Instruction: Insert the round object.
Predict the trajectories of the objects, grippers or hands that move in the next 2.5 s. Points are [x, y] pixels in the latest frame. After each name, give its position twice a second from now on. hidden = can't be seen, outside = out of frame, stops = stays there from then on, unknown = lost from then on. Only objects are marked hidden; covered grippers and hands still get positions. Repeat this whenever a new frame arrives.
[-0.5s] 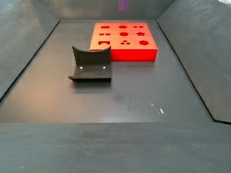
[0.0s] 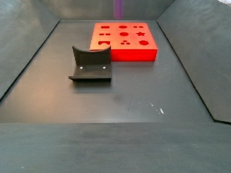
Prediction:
purple cylindrical peg: [118, 9] [124, 14] [126, 16] [126, 17] [125, 18] [125, 18]

